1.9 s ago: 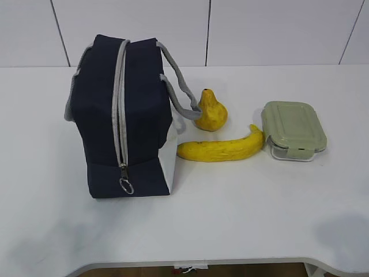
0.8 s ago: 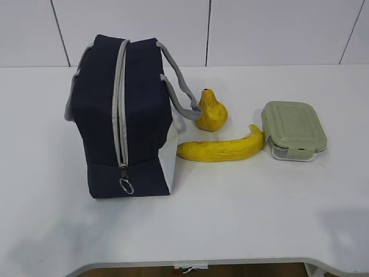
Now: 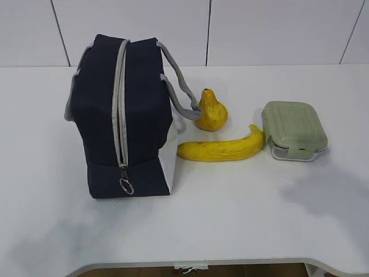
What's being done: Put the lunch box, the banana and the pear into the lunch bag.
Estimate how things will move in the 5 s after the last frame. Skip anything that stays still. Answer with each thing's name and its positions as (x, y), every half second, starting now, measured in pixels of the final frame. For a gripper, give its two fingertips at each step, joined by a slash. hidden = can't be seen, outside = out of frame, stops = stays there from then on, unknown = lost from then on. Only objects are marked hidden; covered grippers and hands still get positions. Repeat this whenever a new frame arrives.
robot's right gripper: outside outside outside (358, 114)/outside (341, 134)/(352, 146) (337, 122)/(347, 136) (334, 109)/(347, 128) (332, 107)/(344, 124) (316, 118)/(327, 134) (308, 118)/(318, 135) (306, 118)/(315, 135)

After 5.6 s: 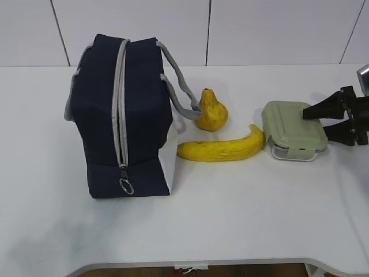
navy lunch bag: (123, 118) (120, 118) (118, 118) (116, 118) stops
green-lidded lunch box: (294, 130) (292, 131) (290, 131) (288, 131) (288, 131) (287, 132) (292, 133) (297, 133) (300, 112) (285, 77) (255, 53)
robot's right gripper: (304, 116)/(313, 134) (304, 119)/(313, 136) (299, 121)/(309, 138) (297, 122)/(307, 138) (299, 124)/(305, 137) (299, 125)/(306, 138) (305, 124)/(314, 136) (308, 123)/(317, 135) (316, 99)/(325, 112) (297, 64)/(306, 77) (264, 38)/(273, 54)

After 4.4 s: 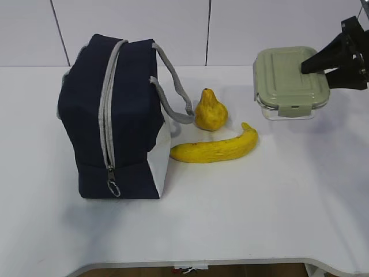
navy lunch bag: (114, 118) (114, 118) (114, 118) (114, 118) (114, 118) (112, 120) (110, 117) (110, 117) (110, 117) (108, 117) (105, 119)
green-lidded lunch box: (291, 83) (262, 56) (230, 38) (198, 28) (173, 24) (143, 31) (153, 60) (163, 73) (142, 84) (126, 95) (116, 106)
robot's left gripper: outside outside (14, 89)/(32, 81) (52, 61)/(68, 53) (72, 78)/(84, 71) (83, 68)/(84, 68) (88, 53)/(88, 52) (85, 56)/(86, 56) (86, 57)/(87, 57) (85, 60)/(86, 60) (83, 64)/(83, 63)
robot's right gripper: (302, 69)/(312, 83) (272, 43)/(281, 58) (243, 21)/(250, 40) (215, 10)/(223, 30) (194, 4)/(203, 26) (165, 12)/(175, 34) (171, 47)/(183, 62) (177, 62)/(190, 74) (154, 69)/(169, 78) (136, 79)/(152, 89) (129, 94)/(145, 104)

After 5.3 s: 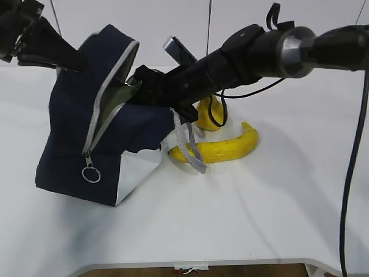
navy lunch bag: (103, 119) (103, 121) (103, 122) (102, 123) (101, 124) (101, 124) (99, 125) (94, 126) (90, 126) (86, 125) (85, 125)
green-lidded lunch box: (110, 112) (108, 114) (106, 116) (104, 119) (101, 122) (98, 127) (95, 134) (92, 138) hidden hidden hidden
robot's left gripper: (81, 67)/(81, 66) (78, 71)/(79, 70) (79, 77)/(80, 77) (80, 79)/(80, 79) (80, 80)/(80, 80) (79, 81)/(80, 81) (75, 87)/(75, 86) (60, 87)/(60, 87) (45, 94)/(45, 94) stops
robot's right gripper: (130, 107)/(144, 118) (130, 115)/(145, 125) (130, 120)/(145, 130) (127, 123)/(143, 135) (121, 125)/(142, 137) (126, 121)/(151, 131) (125, 107)/(151, 117) (127, 98)/(153, 107) (155, 80)/(183, 84) (178, 61)/(209, 68) (212, 97)/(247, 106)

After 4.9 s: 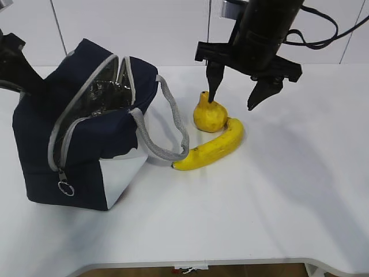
navy lunch bag: (85, 125) (85, 125) (84, 125) (84, 125) (83, 125) (82, 125) (82, 125) (83, 125) (85, 124) (89, 122) (95, 119)
yellow banana: (213, 149) (213, 149) (213, 149) (213, 149) (213, 149) (215, 153) (214, 134) (200, 95) (176, 62) (149, 38) (120, 49)
robot's left gripper: (43, 93)/(44, 93) (43, 93)/(44, 93) (43, 92)/(44, 92) (43, 92)/(44, 91) (42, 92)/(42, 92) (40, 91)/(41, 91) (40, 91)/(40, 91) (40, 92)/(40, 91) (41, 90)/(42, 90) (60, 74)/(61, 74) (69, 60)/(69, 60)
robot's right gripper: (212, 98)/(246, 105) (213, 110)/(244, 124) (208, 120)/(234, 136) (211, 134)/(236, 149) (212, 142)/(236, 156) (218, 151)/(230, 158) (220, 129)/(232, 135) (208, 92)/(221, 96) (184, 42)/(200, 50) (150, 25)/(165, 33) (113, 48)/(126, 61)

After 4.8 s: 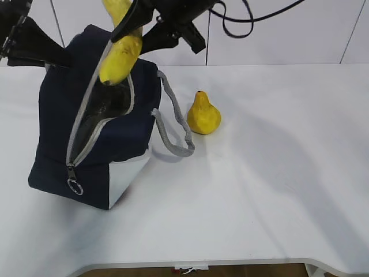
navy lunch bag: (95, 119) (96, 119) (98, 118) (96, 118) (91, 120) (87, 121) (86, 122) stops
yellow banana: (123, 39) (115, 69) (110, 88) (113, 98) (97, 116) (88, 119) (87, 119) (86, 120) (84, 121) stops
yellow pear: (204, 115) (204, 115) (204, 115) (204, 115) (204, 115) (204, 115) (204, 115) (204, 115) (204, 115) (198, 97) (180, 48)
robot's left gripper: (68, 63)/(68, 62) (69, 60)/(70, 59) (68, 59)/(69, 59) (67, 60)/(67, 60) (57, 61)/(57, 61) (50, 72)/(50, 72) (50, 73)/(50, 72) (50, 73)/(50, 73) (49, 74)/(49, 74) stops
robot's right gripper: (119, 37)/(132, 49) (110, 73)/(123, 84) (104, 86)/(120, 99) (107, 75)/(132, 92) (140, 43)/(166, 49) (175, 67)/(199, 66) (185, 93)/(208, 89) (190, 100)/(213, 95) (195, 104)/(210, 101) (193, 89)/(204, 87) (181, 29)/(193, 30)

